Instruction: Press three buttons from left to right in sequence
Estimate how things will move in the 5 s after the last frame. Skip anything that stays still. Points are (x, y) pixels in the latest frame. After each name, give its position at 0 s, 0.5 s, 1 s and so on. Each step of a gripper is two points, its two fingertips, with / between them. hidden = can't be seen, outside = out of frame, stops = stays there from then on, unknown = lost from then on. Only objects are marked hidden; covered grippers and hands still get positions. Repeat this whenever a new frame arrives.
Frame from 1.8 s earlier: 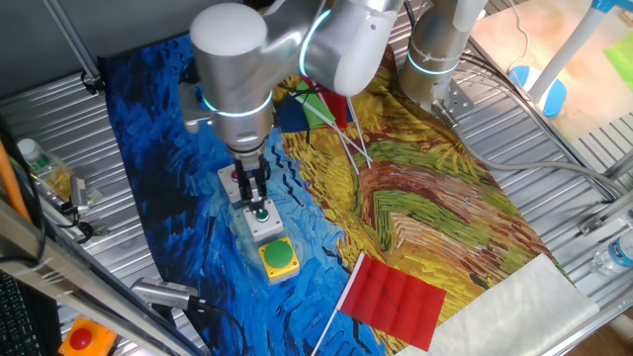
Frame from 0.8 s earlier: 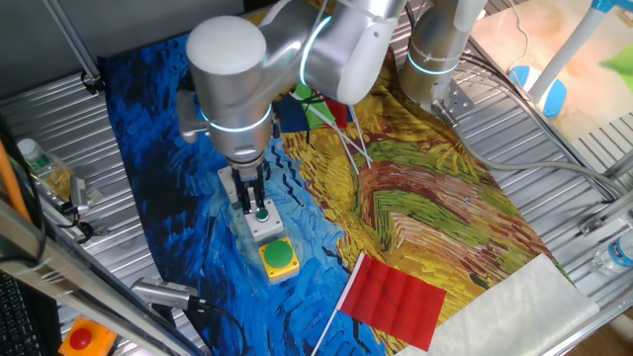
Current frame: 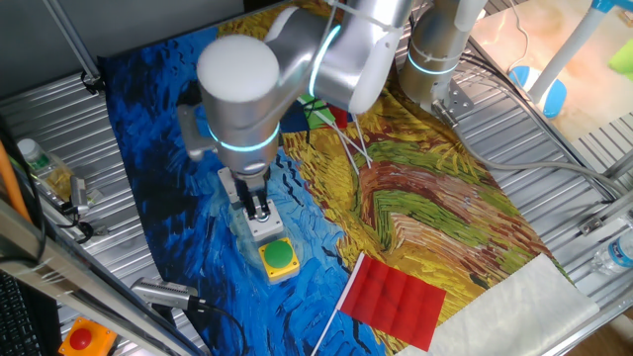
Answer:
gripper: (254, 211)/(254, 211) (253, 211)/(253, 211) (253, 211)/(253, 211) (254, 211)/(254, 211) (253, 211)/(253, 211) (253, 211)/(253, 211) (254, 210)/(254, 210) (253, 212)/(253, 212) (258, 211)/(258, 211) (267, 212)/(267, 212) (270, 215)/(270, 215)

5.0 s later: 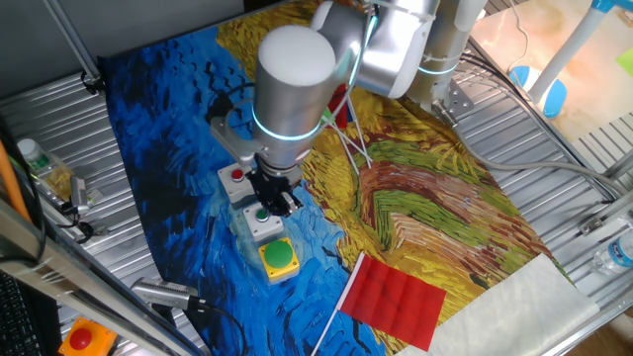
gripper: (270, 215)/(270, 215) (271, 213)/(271, 213) (271, 214)/(271, 214) (271, 217)/(271, 217) (262, 225)/(262, 225) (261, 229)/(261, 229) (260, 234)/(260, 234) (259, 237)/(259, 237) (258, 240)/(258, 240) (257, 246)/(257, 246) (256, 250)/(256, 250)

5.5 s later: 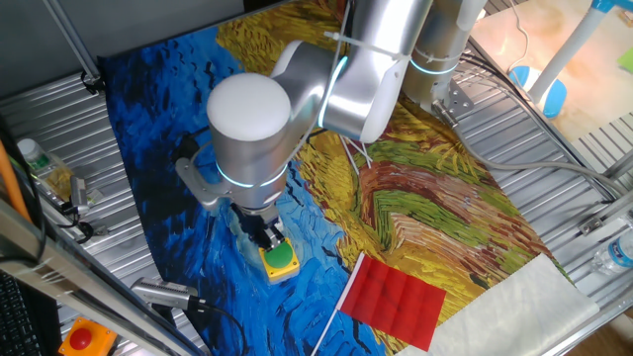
gripper: (259, 242)/(259, 242) (259, 244)/(259, 244) (259, 243)/(259, 243) (259, 243)/(259, 243) (259, 244)/(259, 244) (261, 243)/(261, 243) (271, 242)/(271, 242) (273, 244)/(273, 244) (273, 250)/(273, 250) stops

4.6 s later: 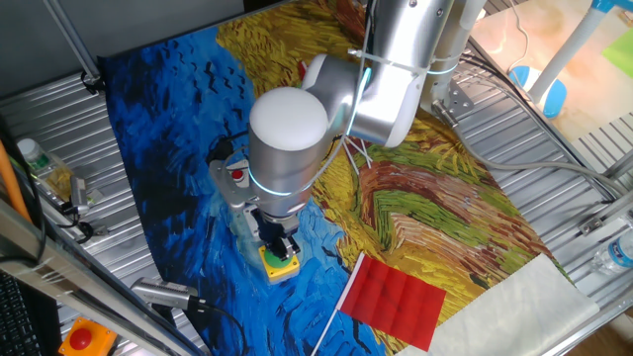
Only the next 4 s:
gripper: (274, 252)/(274, 252) (275, 254)/(275, 254) (276, 257)/(276, 257) (276, 257)/(276, 257) (277, 258)/(277, 258) (274, 255)/(274, 255) (267, 235)/(267, 235) (266, 220)/(266, 220) (277, 192)/(277, 192)

